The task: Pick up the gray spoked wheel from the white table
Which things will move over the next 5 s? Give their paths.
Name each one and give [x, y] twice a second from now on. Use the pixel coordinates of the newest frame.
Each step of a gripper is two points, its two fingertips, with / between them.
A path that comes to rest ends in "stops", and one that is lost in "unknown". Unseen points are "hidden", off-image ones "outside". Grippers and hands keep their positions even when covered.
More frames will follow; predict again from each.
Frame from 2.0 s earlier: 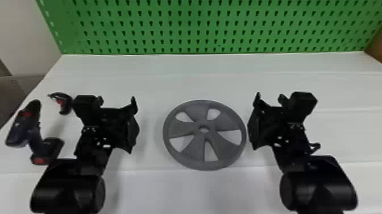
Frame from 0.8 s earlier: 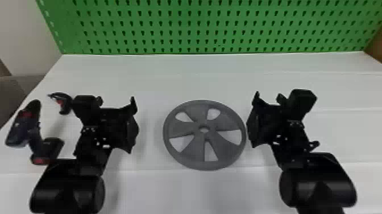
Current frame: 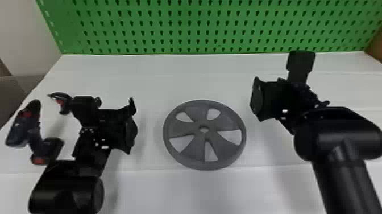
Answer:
robot's right gripper: [257, 80]/[277, 81] [256, 79]/[276, 78] [253, 91]/[276, 90] [251, 96]/[274, 97] [251, 107]/[273, 107] [251, 116]/[273, 116] [251, 119]/[272, 119] [248, 119]/[270, 116] [243, 118]/[264, 114] [232, 109]/[251, 112] [235, 102]/[256, 105]

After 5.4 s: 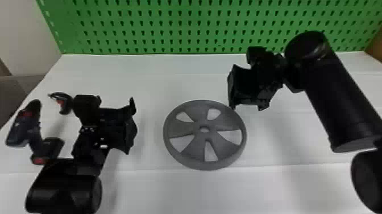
robot's right gripper: [235, 108]/[258, 108] [232, 113]/[255, 115] [232, 115]/[254, 119] [231, 117]/[253, 121] [232, 119]/[254, 123] [232, 126]/[255, 129] [232, 135]/[254, 138] stops

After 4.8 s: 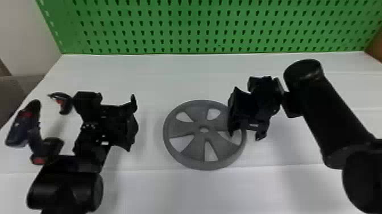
gray spoked wheel: [204, 134] [204, 134] [204, 134] [206, 134] [205, 134] [206, 118] [207, 102] [210, 80] [210, 57] [210, 53] [211, 57]
robot's left gripper: [105, 95]/[136, 97] [105, 95]/[136, 97] [105, 95]/[136, 97] [106, 95]/[136, 97] [105, 95]/[136, 97] [105, 96]/[135, 98] [104, 96]/[134, 98] [103, 96]/[134, 97] [102, 95]/[133, 97] [100, 92]/[131, 93] [99, 90]/[130, 92]
robot's right gripper: [233, 136]/[255, 139] [234, 137]/[254, 140] [238, 139]/[252, 140] [243, 139]/[246, 139] [242, 138]/[245, 139] [243, 128]/[246, 129] [246, 109]/[249, 110] [250, 90]/[253, 90] [247, 70]/[250, 71] [247, 59]/[250, 60] [248, 61]/[251, 61]

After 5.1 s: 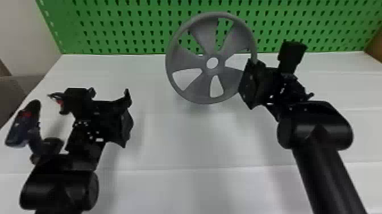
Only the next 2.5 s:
gray spoked wheel: [211, 58] [210, 62] [209, 66] [212, 68] [215, 71] [218, 73]
robot's right gripper: [249, 60]/[252, 60] [250, 62]/[254, 62] [250, 64]/[253, 64] [254, 67]/[257, 67] [260, 71]/[263, 71] [257, 72]/[260, 72]

